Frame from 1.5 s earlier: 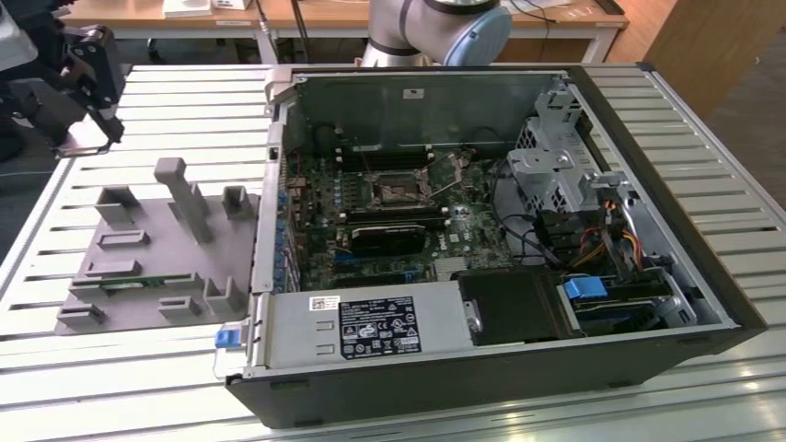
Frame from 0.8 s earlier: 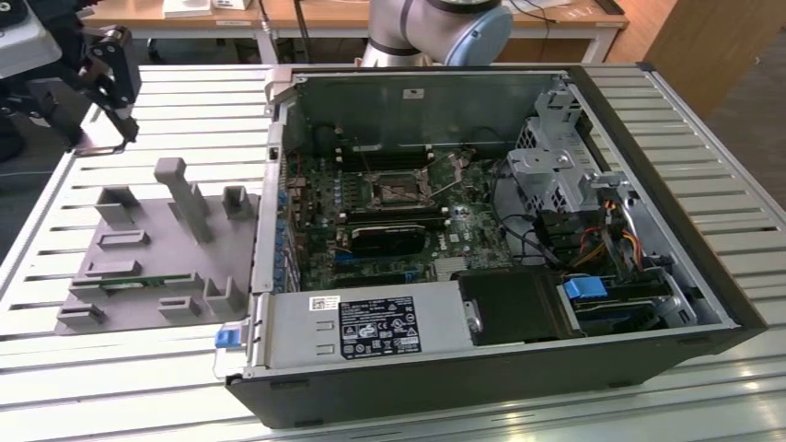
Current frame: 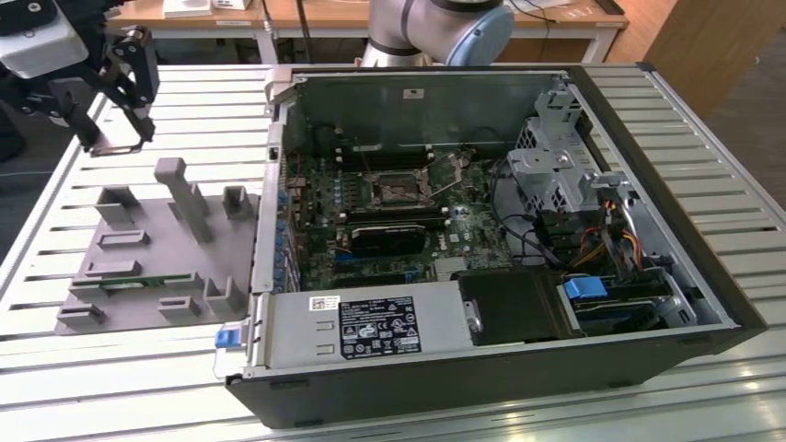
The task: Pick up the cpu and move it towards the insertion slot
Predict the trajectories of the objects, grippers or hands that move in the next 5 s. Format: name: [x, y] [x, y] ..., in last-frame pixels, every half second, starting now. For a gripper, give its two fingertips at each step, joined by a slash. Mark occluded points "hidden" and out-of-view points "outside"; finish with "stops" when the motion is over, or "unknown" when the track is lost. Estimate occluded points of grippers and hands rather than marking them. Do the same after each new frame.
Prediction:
square silver CPU chip: [117, 135] [128, 135] [139, 135] [151, 135] [164, 135] [177, 134] [192, 134] [212, 133] [232, 132] [251, 132] [272, 131]
gripper: [147, 135]/[100, 139] [159, 134]/[112, 139] [170, 134]/[123, 139] [181, 134]/[135, 138] [193, 133]/[147, 138] [207, 133]/[161, 137] [223, 132]/[177, 137] [241, 132]/[196, 136] [261, 131]/[216, 135] [281, 131]/[236, 135] [301, 130]/[257, 134]

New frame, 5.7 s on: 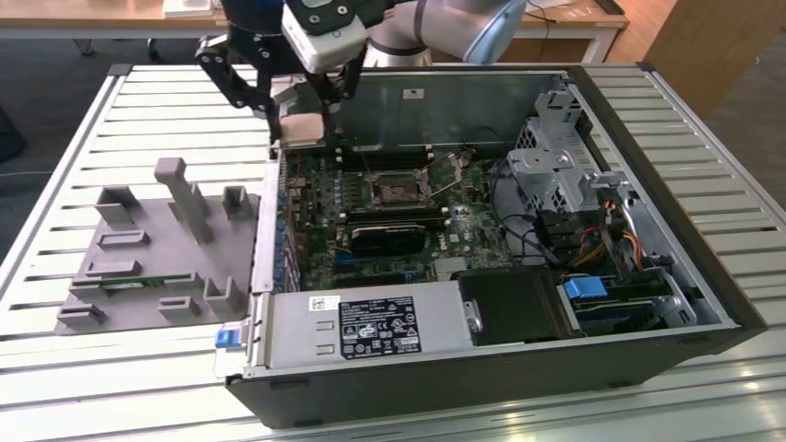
square silver CPU chip: [302, 130] [321, 130] [339, 129] [357, 128] [376, 128] [393, 127] [407, 126] [411, 121] [414, 117] [418, 113] [418, 104]
gripper: [327, 129]/[284, 133] [344, 129]/[301, 133] [362, 128]/[319, 132] [381, 128]/[338, 131] [399, 127]/[357, 131] [418, 127]/[376, 130] [430, 127]/[389, 130] [437, 125]/[396, 128] [439, 120]/[399, 122] [439, 112]/[400, 115] [438, 103]/[400, 105]

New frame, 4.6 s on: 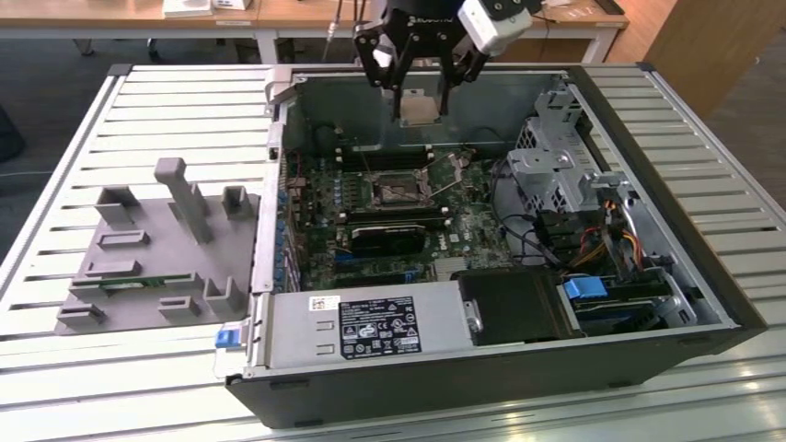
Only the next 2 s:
square silver CPU chip: [419, 112] [418, 102] [416, 94] stops
gripper: [439, 110]/[401, 113] [438, 102]/[400, 104] [435, 93]/[399, 95] stops

